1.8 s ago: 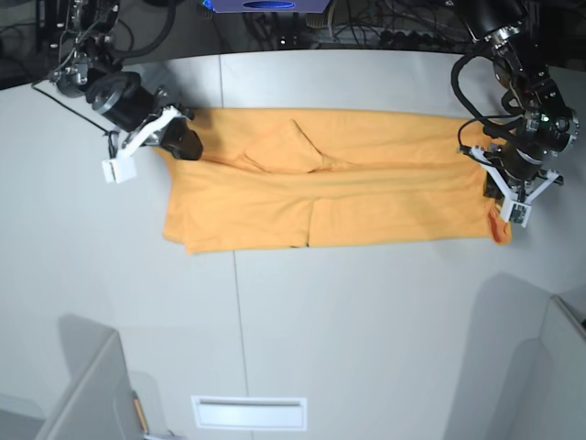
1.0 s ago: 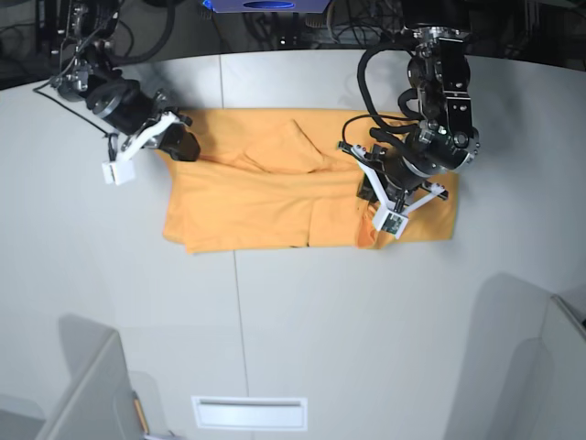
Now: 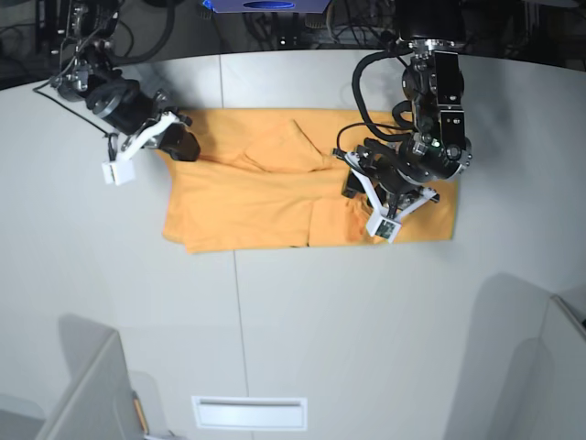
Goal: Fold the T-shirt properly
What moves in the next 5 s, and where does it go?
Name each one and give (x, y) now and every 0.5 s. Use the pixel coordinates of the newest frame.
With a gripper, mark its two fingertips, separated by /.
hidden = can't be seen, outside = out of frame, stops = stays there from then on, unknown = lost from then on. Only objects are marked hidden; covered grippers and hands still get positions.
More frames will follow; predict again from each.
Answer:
orange T-shirt: (309, 179) (309, 179) (309, 179) (311, 179) (304, 182) (304, 192) (316, 201) (337, 197) (355, 194) (366, 192) (369, 191)
robot's left gripper: (363, 197)/(340, 187) (341, 207)/(295, 186) (490, 171)/(489, 171) (526, 172)/(526, 172) (467, 171)/(467, 171) (420, 196)/(420, 196) (416, 201)/(416, 201) (422, 196)/(422, 196) (428, 179)/(428, 178) (429, 169)/(429, 169) (431, 168)/(431, 167)
robot's right gripper: (190, 164)/(190, 164) (169, 187)/(169, 187) (166, 213)/(147, 197) (211, 194)/(192, 184) (200, 197)/(199, 196) (221, 224)/(219, 224) (245, 253)/(242, 253) (302, 240)/(300, 240) (364, 230)/(361, 231) (390, 225)/(388, 226) (393, 226)/(390, 227)

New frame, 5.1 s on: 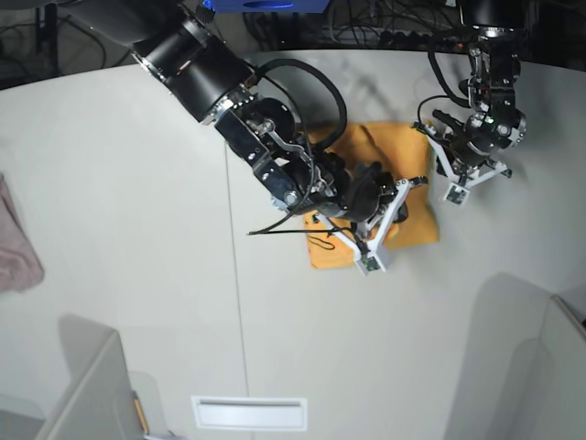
orange T-shirt: (370, 191) (378, 190) (381, 189) (381, 189) (380, 189) (378, 190) (379, 190) (379, 190) (379, 190) (379, 190) (386, 183)
robot's left gripper: (440, 166)/(440, 166) (490, 158)/(489, 158) (526, 153)/(525, 153) (542, 149)/(541, 149) (542, 150)/(542, 150) (545, 159)/(545, 159) (555, 156)/(554, 156) (569, 152)/(569, 152) stops
robot's right gripper: (400, 222)/(397, 222) (416, 223)/(413, 224) (417, 213)/(414, 214) (422, 219)/(394, 225) (453, 201)/(426, 216) (506, 163)/(483, 194) (377, 261)/(377, 262) (392, 225)/(391, 225) (414, 241)/(414, 241) (330, 225)/(330, 225) (356, 212)/(356, 212)

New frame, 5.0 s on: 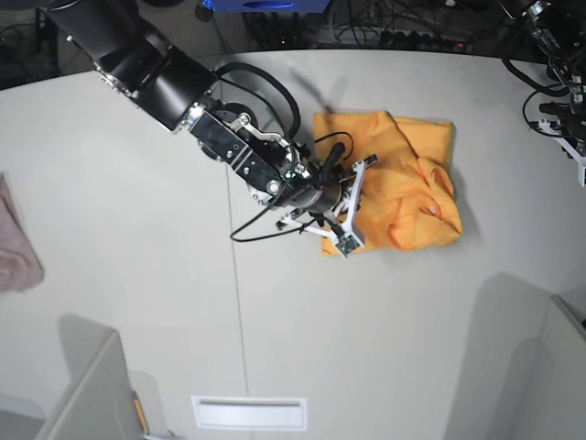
orange T-shirt: (386, 183) (388, 184) (390, 182) (392, 181) (393, 180) (393, 180) (393, 180) (390, 177) (359, 172) (341, 178) (315, 177)
robot's left gripper: (569, 152)/(568, 152) (573, 157)/(572, 156) (583, 160)/(583, 160) (560, 156)/(560, 156) (521, 161)/(508, 160) (489, 167)/(450, 170) (444, 178)/(412, 191) (427, 177)/(422, 178) (386, 186)/(382, 184) (354, 199)/(352, 194) (315, 198)/(314, 192)
robot's right gripper: (356, 212)/(356, 212) (419, 165)/(419, 165) (457, 175)/(457, 175) (411, 173)/(411, 173) (329, 192)/(329, 192) (333, 160)/(332, 161) (299, 163)/(299, 163) (231, 177)/(231, 177) (169, 159)/(169, 159) (159, 111)/(158, 111) (159, 112)/(159, 112)

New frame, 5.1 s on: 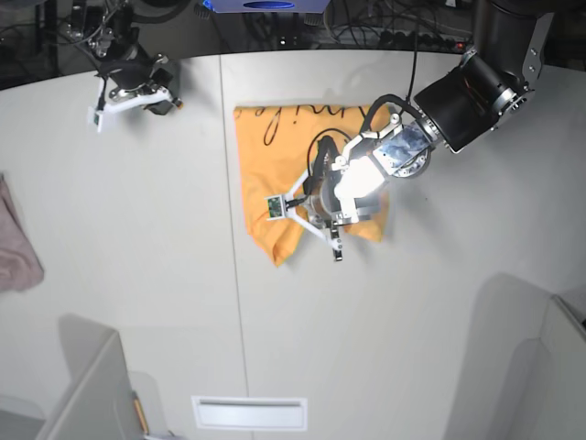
orange T-shirt: (310, 177) (306, 203) (306, 203) (304, 199) stops
robot's left gripper: (314, 201)/(313, 195) (314, 222)/(312, 216) (311, 231)/(308, 215) (293, 297)/(286, 248) (368, 261)/(368, 261) (401, 160)/(400, 160) (419, 62)/(419, 62) outside outside outside outside
robot's right gripper: (160, 114)/(160, 114) (160, 114)/(160, 114) (160, 114)/(160, 114) (159, 127)/(159, 127) (161, 147)/(161, 146) (176, 113)/(176, 113) (205, 28)/(205, 28) outside outside outside outside

